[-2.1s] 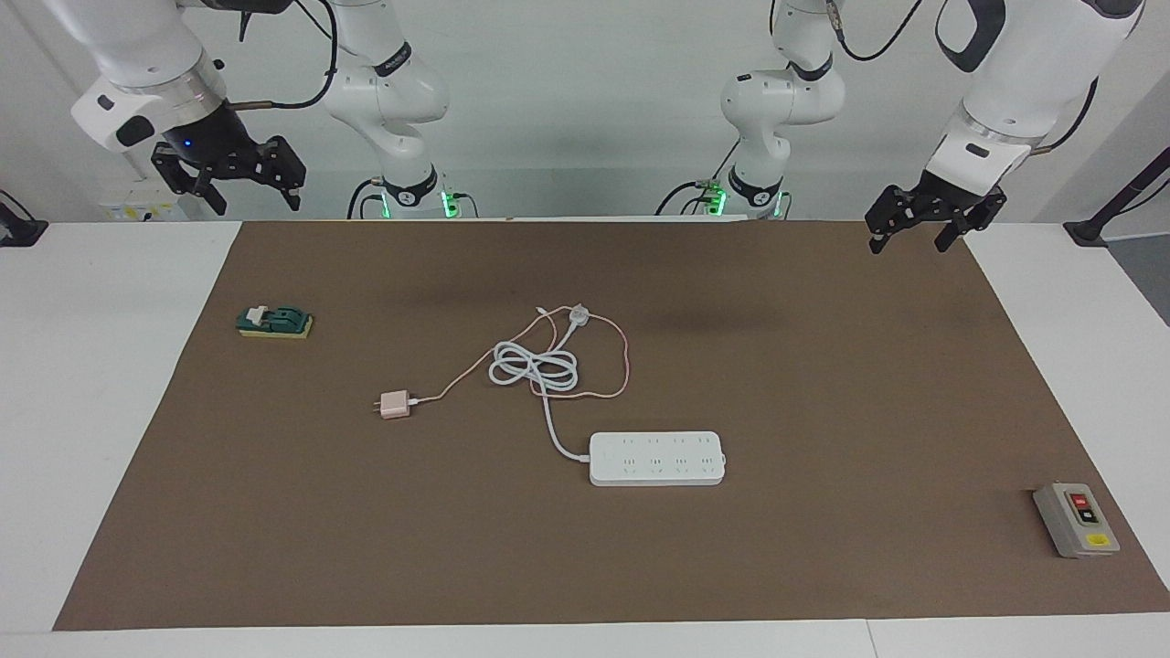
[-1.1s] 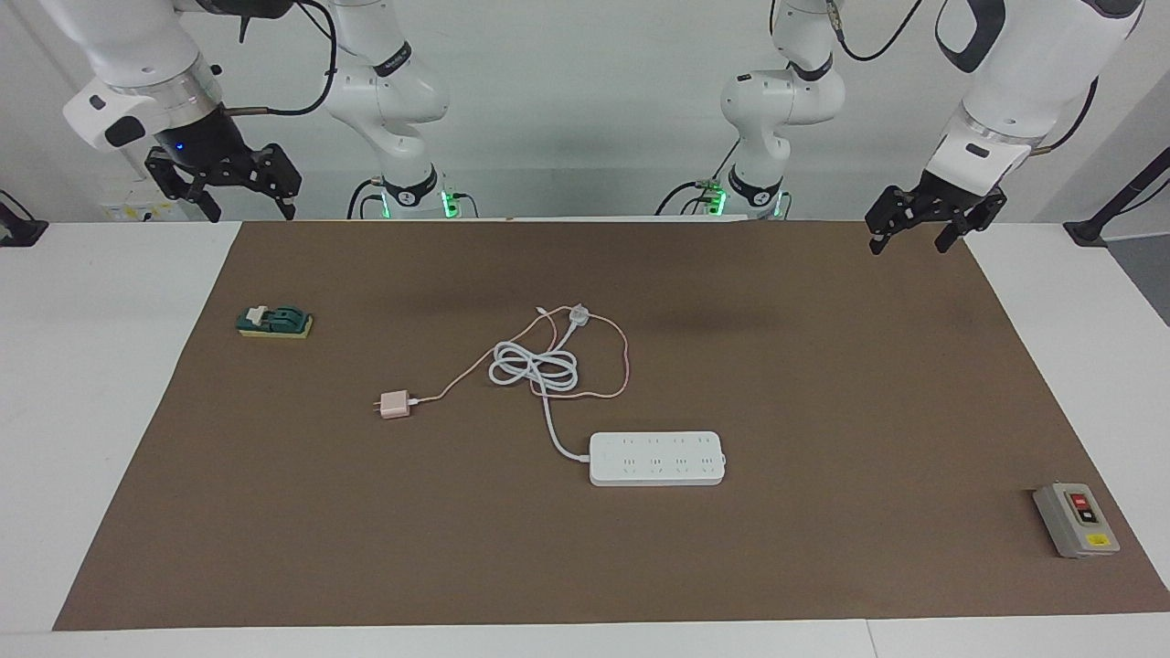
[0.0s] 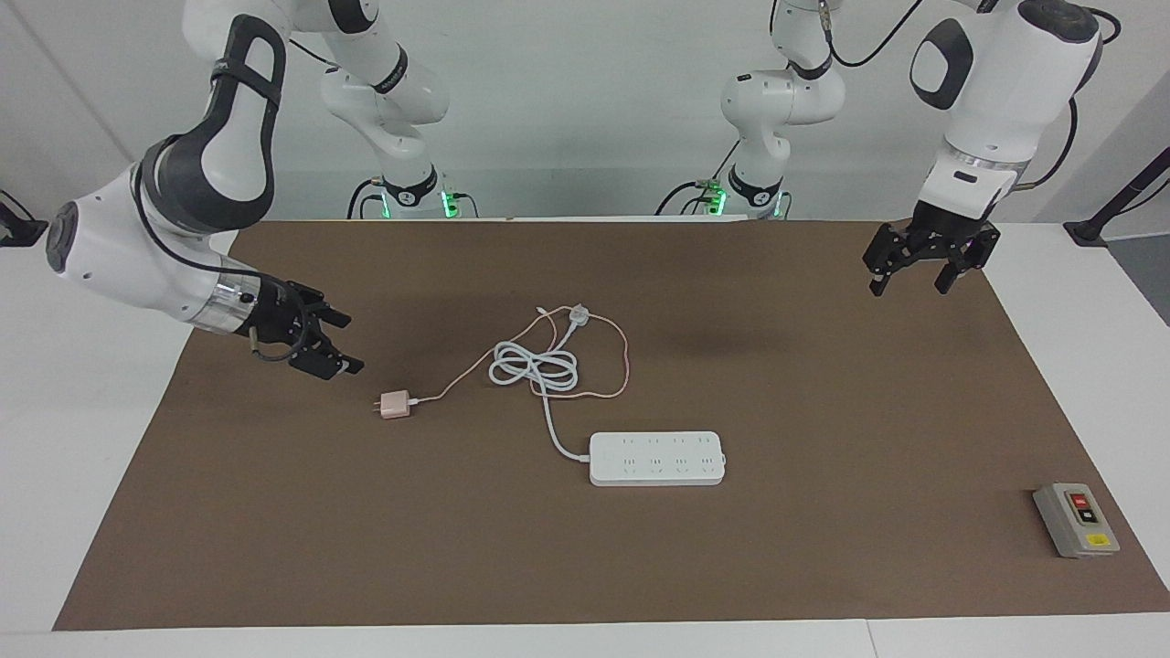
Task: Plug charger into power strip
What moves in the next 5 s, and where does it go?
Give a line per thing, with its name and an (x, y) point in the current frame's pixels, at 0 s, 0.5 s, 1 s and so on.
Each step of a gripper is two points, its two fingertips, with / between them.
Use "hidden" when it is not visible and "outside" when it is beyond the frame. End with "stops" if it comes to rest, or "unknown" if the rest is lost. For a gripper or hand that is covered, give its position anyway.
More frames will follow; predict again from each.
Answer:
pink charger: (393, 404) (393, 404) (393, 404) (393, 404) (393, 404) (394, 405) (403, 407) (435, 399) (494, 367) (548, 351) (605, 338)
robot's left gripper: (879, 291)/(939, 288) (838, 292)/(890, 291) (806, 273)/(849, 285) (767, 260)/(790, 283) (730, 281)/(734, 312) (699, 300)/(691, 330) (673, 308)/(662, 340) (659, 300)/(648, 336) (651, 311)/(642, 346) stops
robot's right gripper: (349, 326)/(360, 369) (370, 362)/(372, 409) (387, 370)/(389, 417) (392, 377)/(394, 421) (395, 383)/(398, 426) (401, 398)/(402, 422) (401, 402)/(402, 424) (434, 391)/(435, 416) (500, 355)/(502, 381) (577, 336)/(580, 363) (614, 325)/(618, 350)

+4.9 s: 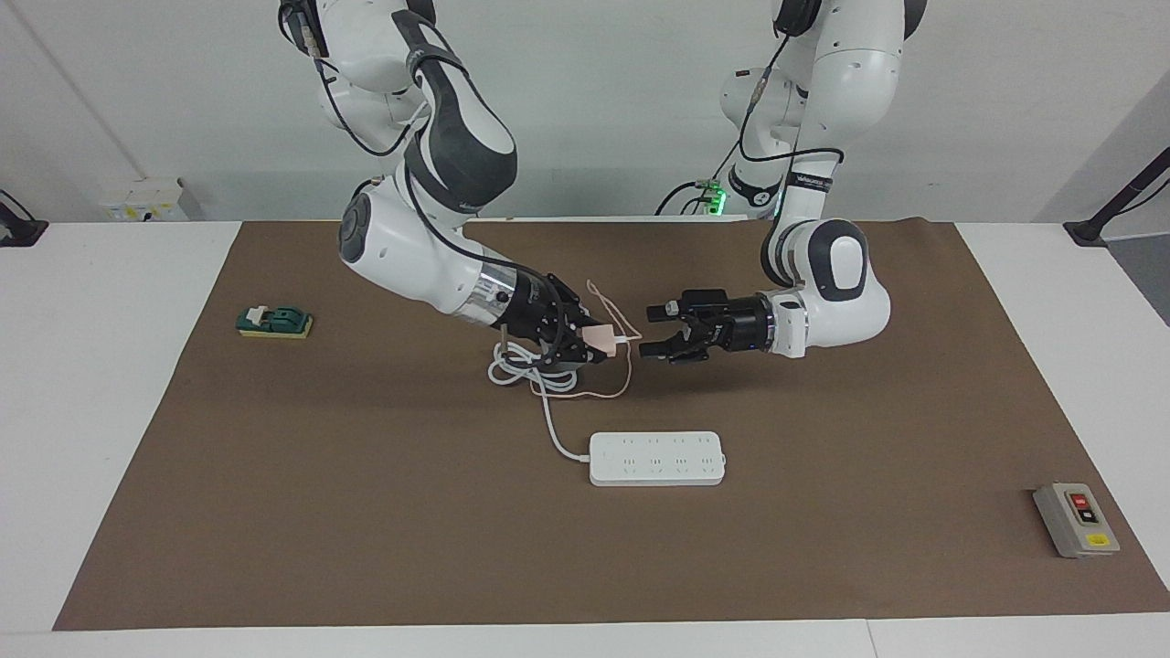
pink charger: (598, 340) (631, 332) stops
robot's right gripper: (612, 325)/(616, 351) (632, 322)/(637, 347) stops

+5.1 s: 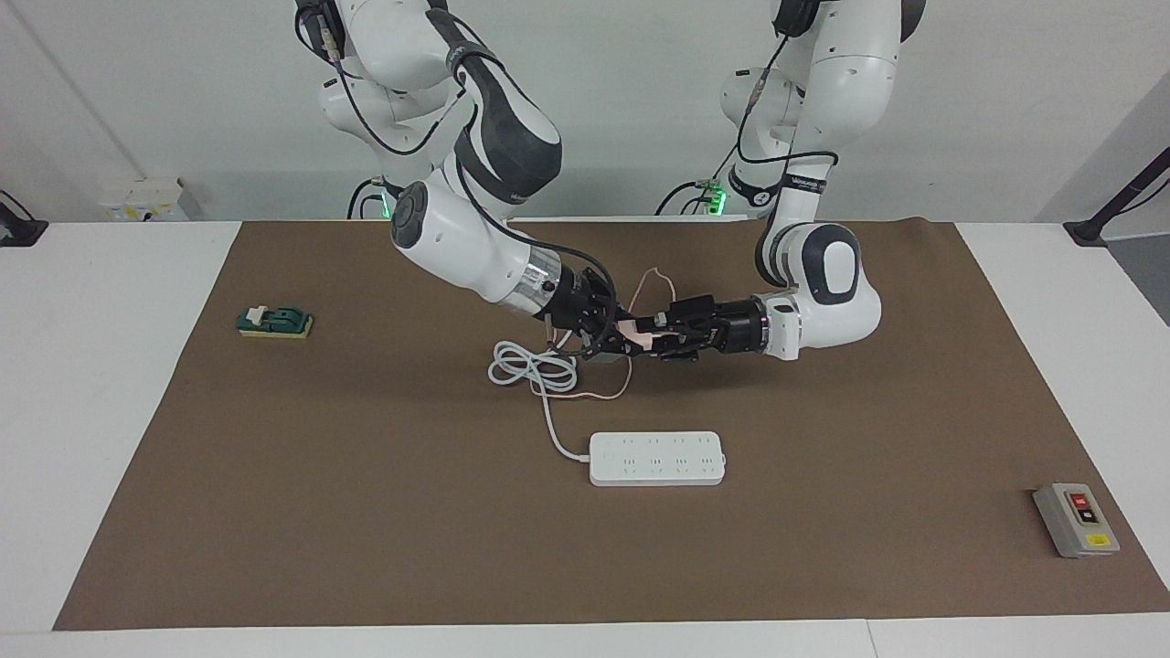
pink charger: (634, 334) (634, 334) (633, 334) (647, 342) (708, 366) (772, 349) (797, 321) (803, 311) (787, 328) (731, 372) (726, 400)
robot's left gripper: (642, 327)/(637, 348) (641, 328)/(638, 340) (640, 327)/(637, 339) (654, 336)/(652, 348) (713, 356)/(716, 365) (771, 343)/(782, 346) (802, 316)/(815, 315) (802, 310)/(808, 299) (792, 322)/(788, 308) (737, 377)/(732, 362) (730, 430)/(724, 413)
robot's right gripper: (632, 326)/(637, 351) (632, 326)/(636, 352) (629, 313)/(633, 365) (605, 326)/(603, 380) (537, 312)/(537, 362) (433, 300)/(463, 330) (318, 311)/(380, 316) (249, 271)/(316, 265) (229, 220)/(300, 218) stops

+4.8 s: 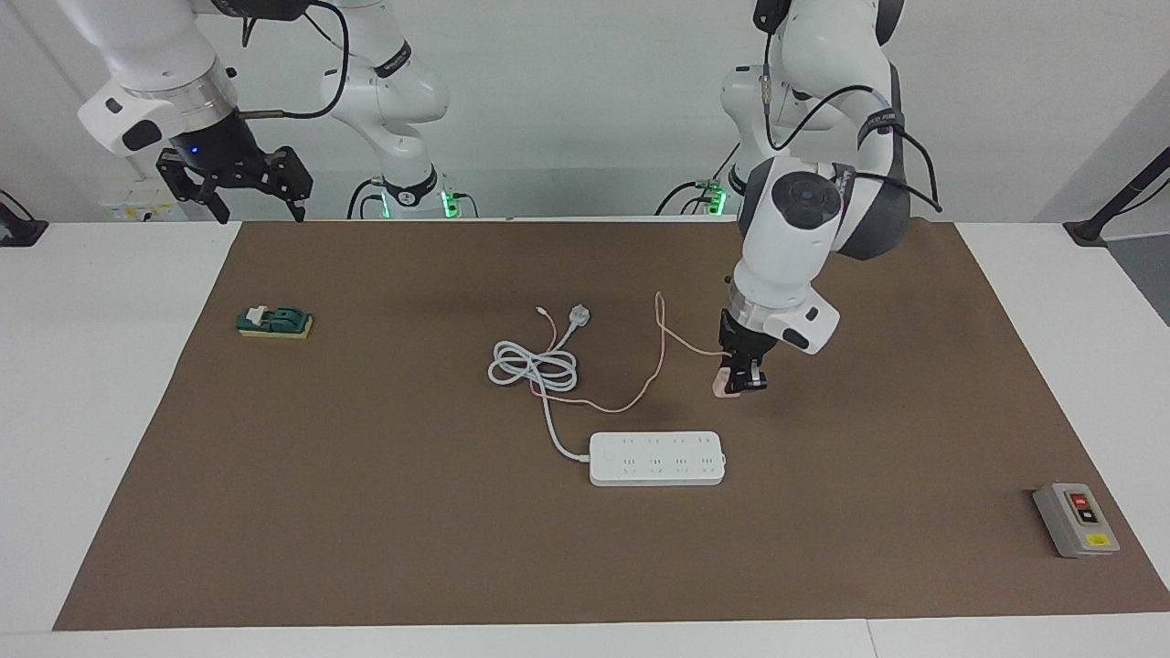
pink charger: (728, 382) (725, 418) (720, 435) (707, 437) stops
robot's left gripper: (731, 409)/(725, 392) (731, 438)/(725, 421) (727, 444)/(721, 426) (706, 445)/(702, 428) stops

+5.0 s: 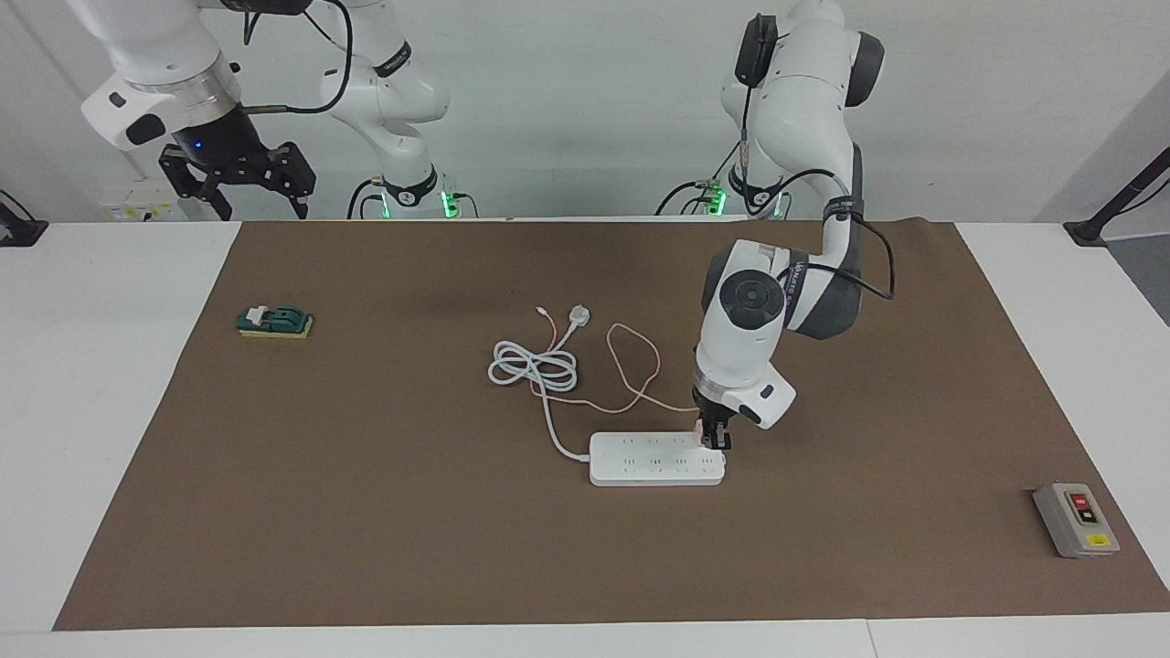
robot's left gripper: (708, 440)/(706, 424) (707, 441)/(705, 425) (707, 441)/(705, 425) (707, 442)/(705, 426) (707, 442)/(705, 426) (715, 444)/(712, 420) (759, 415)/(750, 365) (825, 346)/(838, 301) (918, 260)/(957, 234) (928, 226)/(978, 210) (900, 228)/(954, 216)

